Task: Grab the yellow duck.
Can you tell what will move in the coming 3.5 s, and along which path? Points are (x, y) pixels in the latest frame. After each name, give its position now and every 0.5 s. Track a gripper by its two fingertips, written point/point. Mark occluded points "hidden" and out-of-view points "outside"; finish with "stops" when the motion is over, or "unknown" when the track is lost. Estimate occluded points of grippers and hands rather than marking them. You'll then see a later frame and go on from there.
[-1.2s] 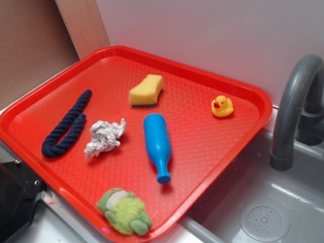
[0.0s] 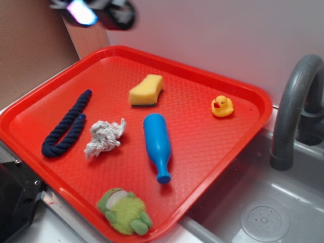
yellow rubber duck: (222, 107) (222, 107) (222, 107) (222, 107) (222, 107) hidden (137, 41) (98, 2)
robot's right gripper: (100, 27)/(129, 29) (170, 57)/(203, 66) (187, 81)/(220, 93) (200, 91)/(234, 101) (216, 102)/(238, 108) (193, 81)/(209, 85) (118, 42)/(135, 44) outside

